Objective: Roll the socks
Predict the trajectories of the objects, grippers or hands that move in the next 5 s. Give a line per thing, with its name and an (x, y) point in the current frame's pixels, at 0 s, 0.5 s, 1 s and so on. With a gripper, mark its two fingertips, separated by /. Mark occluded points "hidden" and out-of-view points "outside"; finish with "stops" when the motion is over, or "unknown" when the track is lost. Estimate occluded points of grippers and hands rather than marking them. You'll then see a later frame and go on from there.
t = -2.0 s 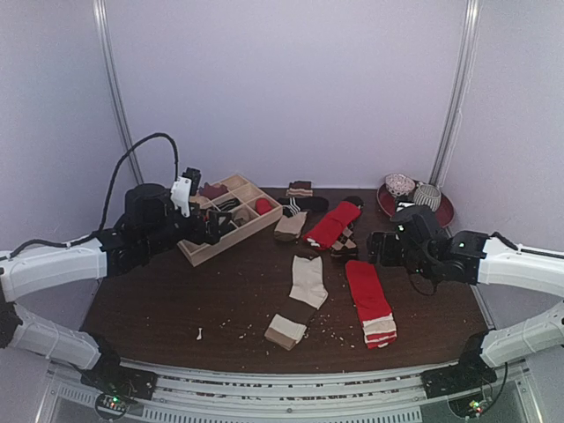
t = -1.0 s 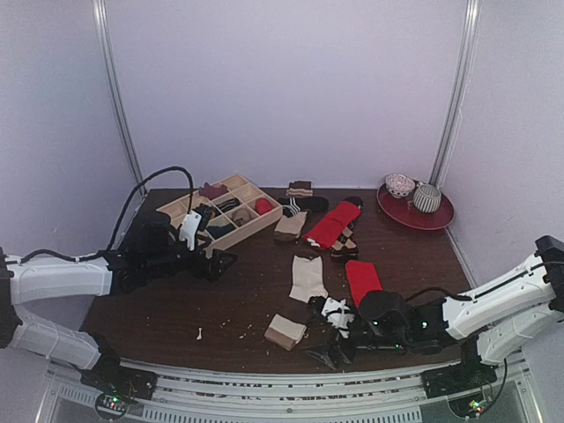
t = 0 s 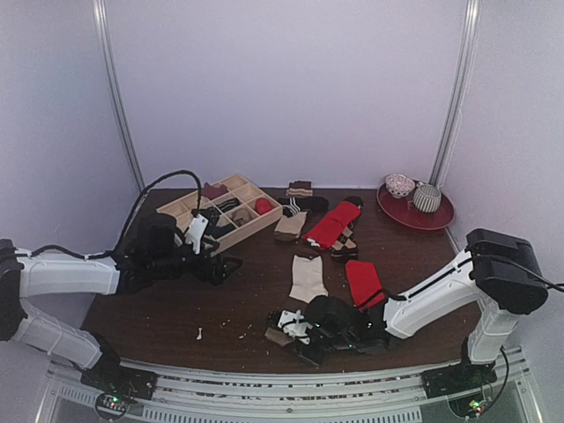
cream and brown sock pair: (300, 301) (307, 300) (310, 299) (311, 300) (311, 301) (305, 306) (305, 307) (306, 308) (309, 305) (312, 304) (315, 306)
left gripper: (242, 262)/(236, 258) (267, 313)/(257, 310) (282, 341)/(278, 335) (293, 347)/(290, 332) (295, 343)/(293, 336) (292, 346)/(290, 341) (293, 348)/(293, 343) (293, 349)/(294, 345) (292, 337)/(291, 332) (293, 335)/(290, 327) (297, 347)/(293, 333)
right gripper: (286, 348)/(292, 338) (294, 339)/(298, 335) (300, 338)/(301, 334) (302, 341)/(303, 336) (303, 342)/(304, 337) (313, 324)/(312, 318) (309, 342)/(311, 335) (304, 349)/(307, 343) (310, 344)/(312, 339) (315, 342)/(316, 338) (315, 343)/(316, 338)

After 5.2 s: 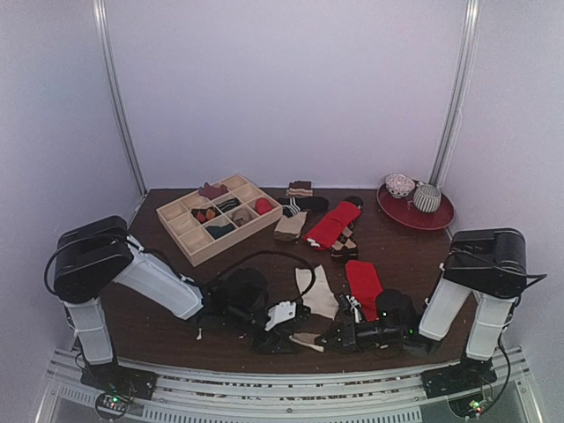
cream and brown sock pair: (316, 307) (310, 310) (304, 314) (301, 315) (300, 316) (298, 318) (298, 318) (298, 319) (298, 319) (294, 320) (291, 320)
left gripper: (298, 352)/(294, 336) (295, 352)/(294, 342) (292, 353)/(294, 347) (290, 355)/(292, 351) (288, 356)/(291, 351) (287, 355)/(289, 351) (286, 355)/(286, 348) (288, 360)/(288, 349) (292, 356)/(295, 352) (287, 356)/(290, 352) (284, 356)/(287, 352)
right gripper: (315, 343)/(316, 338) (313, 348)/(317, 342) (311, 353)/(318, 346) (310, 359)/(314, 351) (310, 362)/(310, 353) (305, 359)/(306, 353) (301, 360)/(302, 355) (302, 359)/(303, 355) (308, 357)/(309, 352) (317, 349)/(319, 341) (307, 363)/(308, 355)

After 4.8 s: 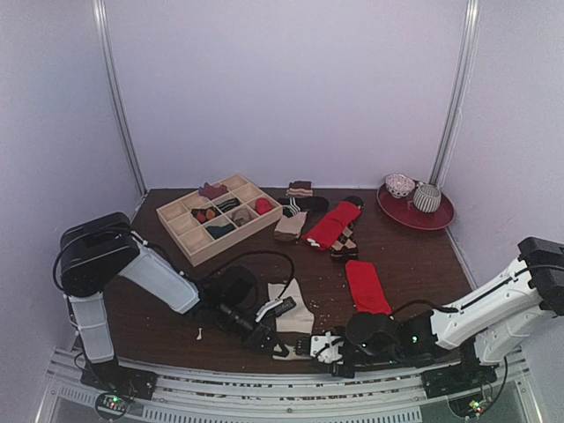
cream and brown sock pair: (292, 320) (290, 320) (287, 316) (287, 314) (287, 313) (286, 314) (283, 313) (281, 313) (278, 314) (277, 314) (268, 314)
left gripper: (285, 356)/(288, 352) (283, 356)/(286, 352) (279, 343)/(279, 338) (282, 346)/(281, 339) (283, 349)/(282, 341) (287, 347)/(287, 341) (283, 345)/(285, 340) (280, 345)/(283, 340) (280, 345)/(283, 340) (279, 345)/(282, 340) (267, 345)/(268, 340)
right gripper: (312, 364)/(314, 355) (298, 362)/(300, 355) (300, 353)/(300, 348) (297, 348)/(297, 344) (297, 347)/(296, 342) (300, 346)/(299, 342) (307, 346)/(308, 340) (305, 356)/(305, 347) (300, 351)/(300, 343) (295, 350)/(295, 343) (287, 343)/(287, 338)

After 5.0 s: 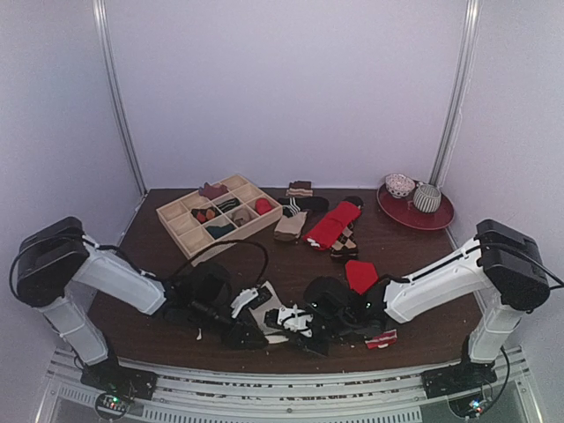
cream and brown sock pair: (268, 314) (265, 314) (264, 317) (264, 318) (266, 319) (268, 321) (265, 321) (263, 322) (257, 319) (253, 327) (254, 330)
left gripper: (266, 345)/(268, 340) (252, 353)/(253, 347) (263, 354)/(260, 345) (275, 355)/(270, 345) (275, 349)/(273, 344) (271, 345)/(273, 341) (269, 345)/(271, 340) (269, 345)/(271, 340) (253, 334)/(256, 330) (228, 327)/(230, 321) (248, 346)/(247, 339)
right gripper: (286, 343)/(287, 338) (282, 345)/(280, 340) (280, 347)/(278, 342) (280, 348)/(278, 344) (284, 349)/(281, 345) (296, 346)/(299, 338) (287, 356)/(289, 347) (282, 351)/(283, 345) (275, 345)/(276, 340) (272, 354)/(268, 351) (275, 357)/(270, 353)

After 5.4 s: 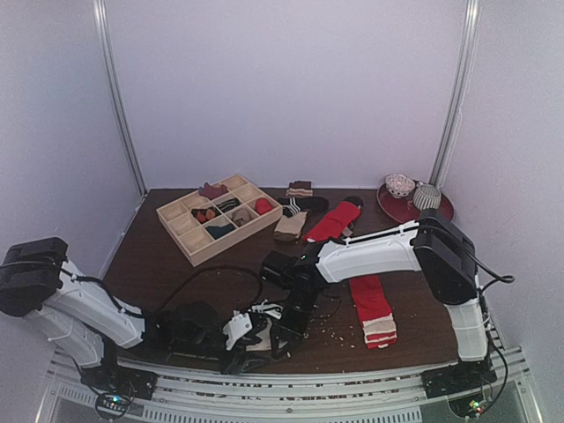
cream and brown sock pair: (255, 332) (257, 334) (258, 335) (258, 336) (256, 337) (255, 338) (253, 338) (246, 338) (256, 342) (264, 345) (266, 345)
left gripper: (267, 363)/(263, 355) (267, 365)/(263, 357) (268, 364)/(265, 358) (260, 361)/(261, 357) (260, 362)/(261, 358) (261, 362)/(262, 358) (261, 363)/(262, 358) (236, 342)/(241, 336) (255, 356)/(255, 350) (271, 368)/(267, 361) (271, 365)/(270, 359)
right gripper: (278, 358)/(273, 354) (279, 359)/(275, 355) (280, 359)/(276, 356) (292, 351)/(297, 339) (284, 354)/(288, 344) (277, 358)/(279, 349) (269, 361)/(270, 354) (262, 358)/(257, 354) (270, 360)/(266, 357) (278, 362)/(273, 359) (280, 361)/(275, 358)

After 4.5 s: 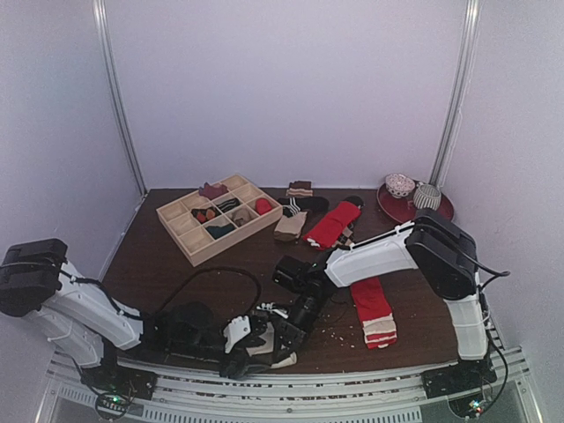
left gripper: (271, 368)/(267, 361) (271, 365)/(270, 359) (268, 362)/(269, 357) (264, 360)/(266, 355) (264, 360)/(266, 355) (262, 360)/(265, 355) (235, 343)/(238, 337) (233, 344)/(232, 331) (258, 364)/(250, 341) (264, 368)/(259, 348) (267, 369)/(263, 352)
right gripper: (278, 362)/(273, 359) (280, 361)/(275, 358) (284, 350)/(279, 345) (281, 361)/(285, 352) (282, 363)/(282, 354) (279, 364)/(278, 356) (276, 363)/(272, 359) (278, 363)/(273, 360) (284, 362)/(279, 360) stops

